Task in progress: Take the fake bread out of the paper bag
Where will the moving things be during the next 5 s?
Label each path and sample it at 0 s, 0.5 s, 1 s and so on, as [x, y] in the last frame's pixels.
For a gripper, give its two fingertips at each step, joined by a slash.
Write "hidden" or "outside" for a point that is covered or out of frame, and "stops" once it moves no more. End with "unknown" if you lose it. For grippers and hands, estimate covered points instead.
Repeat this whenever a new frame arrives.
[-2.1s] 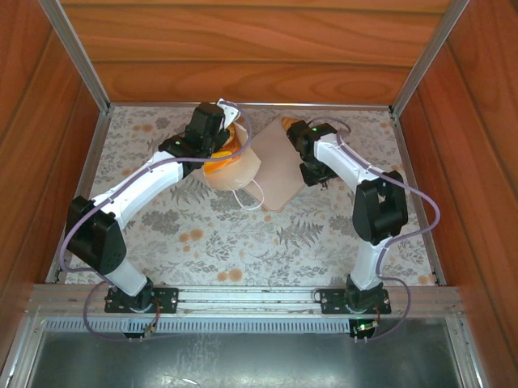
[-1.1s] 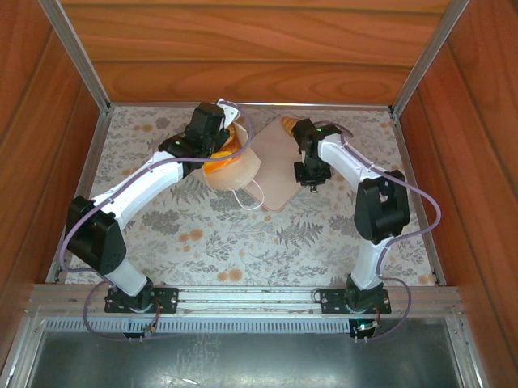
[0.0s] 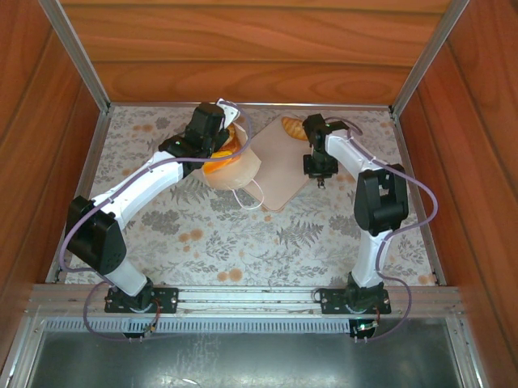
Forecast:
yellow twisted bread: [220, 161] [220, 161] [220, 161] [220, 161] [220, 161] [220, 162] [220, 162] [221, 162] [222, 164] [225, 163] [233, 159]
tongs with white tips: [320, 164] [318, 162] [311, 160] [290, 173] [265, 179] [250, 177] [236, 175] [234, 176] [236, 178] [241, 180] [253, 182]
robot's left gripper: [212, 120]/[213, 120] [212, 120]/[213, 120] [212, 120]/[213, 120] [212, 120]/[213, 120] [212, 120]/[213, 120] [215, 122]/[215, 123] [218, 127]/[218, 127] stops
robot's right gripper: [315, 177]/[322, 177] [313, 176]/[319, 176] [305, 167]/[312, 168] [283, 184]/[290, 185] [254, 193]/[261, 194] [234, 187]/[244, 191] [227, 181]/[238, 187] [226, 183]/[238, 189] [229, 185]/[236, 188] [236, 189]/[242, 192] [245, 188]/[251, 190]

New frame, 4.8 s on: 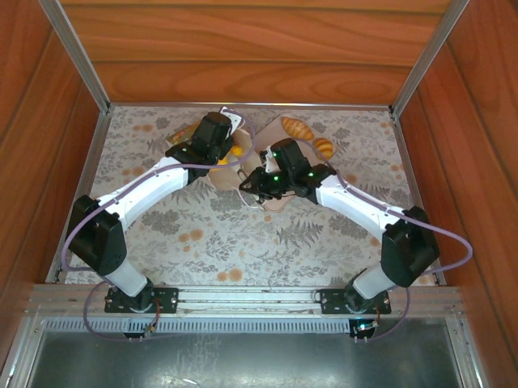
yellow twisted bread: [227, 158] [242, 159] [273, 154] [292, 149] [289, 148] [283, 149] [282, 150] [284, 158] [284, 158] [284, 154] [288, 143]
tongs with white tips: [245, 179] [264, 186] [293, 185] [307, 178] [301, 173] [292, 168] [287, 165] [292, 174] [296, 188] [291, 177] [290, 162]
robot's right gripper: [240, 188]/[246, 190] [256, 192]/[262, 193] [286, 201]/[293, 201] [307, 185]/[314, 188] [294, 179]/[301, 181] [286, 173]/[292, 177] [280, 171]/[287, 179] [285, 181]/[292, 189] [289, 195]/[295, 200] [285, 185]/[291, 189] [281, 169]/[287, 172]

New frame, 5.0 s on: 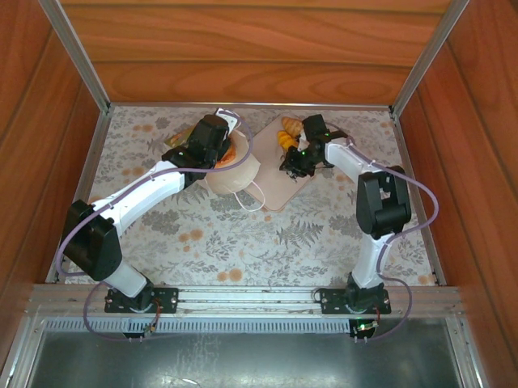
tongs with white tips: [290, 162] [294, 169] [298, 174] [300, 168] [302, 168] [299, 174] [274, 185] [252, 181] [244, 167] [239, 161] [236, 159]
robot's right gripper: [281, 169]/[287, 172] [283, 176]/[290, 179] [291, 180]/[298, 183] [294, 172]/[300, 175] [294, 170]/[300, 173] [297, 176]/[303, 180] [266, 199]/[273, 201] [244, 190]/[252, 193] [237, 174]/[245, 179] [233, 165]/[241, 171] [231, 161]/[239, 167]

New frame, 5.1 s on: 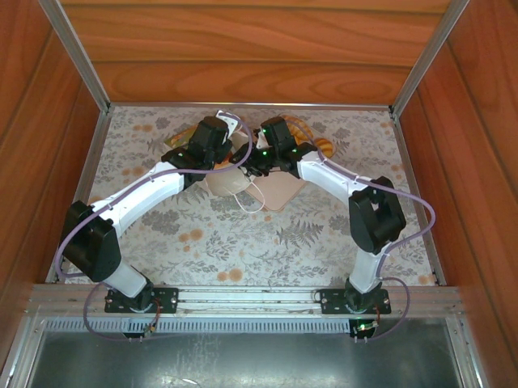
ring-shaped bread: [219, 155] [218, 155] [217, 154] [219, 154] [224, 160] [245, 171] [282, 167] [309, 162] stops
tongs with white tips: [236, 158] [233, 157] [234, 158] [239, 164] [250, 176] [272, 190] [304, 190] [322, 177] [317, 167] stops
robot's right gripper: [230, 160]/[239, 166] [228, 158]/[236, 164] [229, 160]/[235, 164] [235, 166]/[241, 169] [245, 186]/[252, 188] [269, 203]/[277, 204] [305, 199]/[314, 200] [318, 188]/[327, 190] [314, 178]/[322, 179] stops

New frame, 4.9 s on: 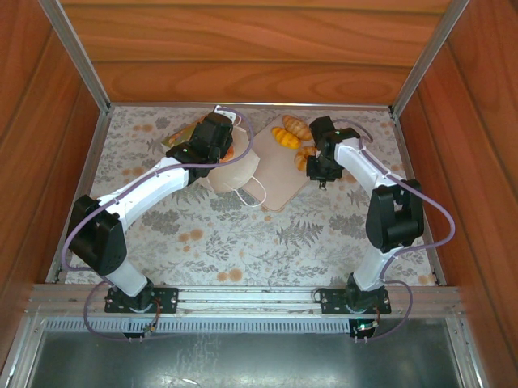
tongs with white tips: [319, 167] [318, 165] [320, 162] [300, 170] [265, 184] [244, 185] [241, 181] [241, 177] [240, 172] [237, 170] [233, 168]
robot's right gripper: [315, 178]/[324, 179] [312, 176]/[324, 178] [313, 168]/[324, 170] [299, 177]/[308, 180] [259, 191]/[268, 192] [238, 195]/[247, 196] [233, 190]/[242, 192] [238, 184]/[248, 187] [237, 178]/[247, 183] [233, 175]/[243, 181] [230, 173]/[238, 178]

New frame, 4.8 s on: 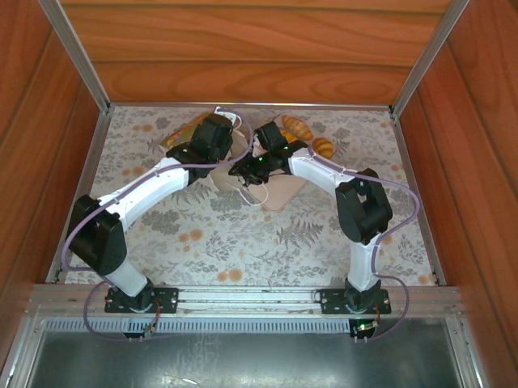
tongs with white tips: [234, 168] [232, 167] [237, 169] [244, 171] [242, 168] [238, 166] [236, 164] [235, 163] [237, 164] [243, 168] [257, 178]
robot's right gripper: [230, 173]/[239, 179] [227, 171]/[234, 176] [228, 173]/[235, 178] [239, 177]/[247, 182] [236, 173]/[245, 177] [233, 172]/[243, 176] [231, 168]/[240, 172] [229, 168]/[239, 172] [232, 170]/[239, 172] [237, 172]/[243, 174] [245, 182]/[250, 184]

